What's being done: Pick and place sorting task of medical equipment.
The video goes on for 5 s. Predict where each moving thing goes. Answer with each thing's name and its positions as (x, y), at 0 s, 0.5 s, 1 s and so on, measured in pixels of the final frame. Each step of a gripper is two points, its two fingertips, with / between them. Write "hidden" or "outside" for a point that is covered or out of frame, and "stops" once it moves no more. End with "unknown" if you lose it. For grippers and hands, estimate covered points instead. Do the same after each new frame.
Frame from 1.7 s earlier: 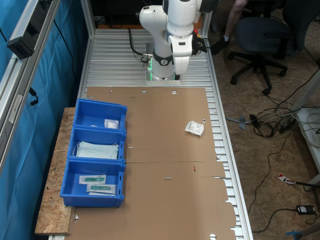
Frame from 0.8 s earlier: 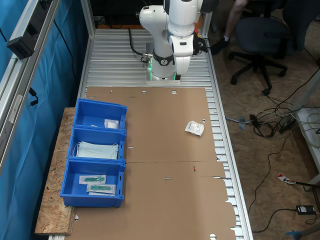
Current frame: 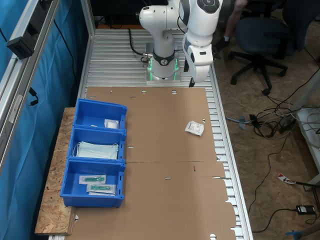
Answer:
gripper: (191, 86)/(186, 71) (193, 100)/(188, 85) (193, 105)/(189, 91) (197, 112)/(192, 98) (198, 121)/(194, 107) (200, 124)/(196, 111) (200, 127)/(197, 114) (197, 129)/(198, 115) (191, 131)/(195, 118) (190, 131)/(195, 119) (191, 133)/(196, 121)

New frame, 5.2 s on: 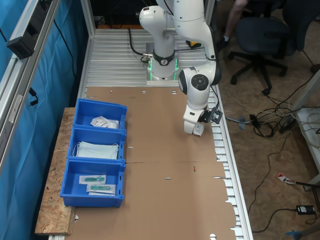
white gauze packet: (194, 128) (194, 128) (194, 128) (195, 128) (195, 128) (195, 127) (196, 126) (198, 126) (201, 120) (181, 111) (156, 103)
gripper: (192, 133)/(197, 121) (192, 133)/(198, 121) (192, 134)/(198, 121) (192, 134)/(198, 122) (192, 134)/(198, 122) (192, 134)/(198, 122) (195, 129)/(196, 127) (196, 129)/(197, 127) (201, 126)/(201, 124) (190, 114)/(191, 113) (153, 107)/(154, 105)

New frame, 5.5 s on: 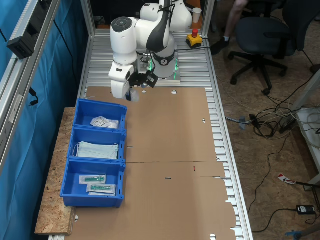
white gauze packet: (130, 95) (121, 93) (114, 95) (107, 95) (104, 94) (102, 93) (102, 98) (106, 111) (110, 119) stops
gripper: (130, 100)/(131, 99) (120, 99)/(121, 97) (112, 100)/(113, 98) (107, 101)/(108, 99) (104, 100)/(105, 98) (102, 99)/(103, 97) (101, 99)/(102, 97) (99, 102)/(103, 94) (99, 105)/(104, 92) (108, 108)/(111, 95) (136, 107)/(135, 94)

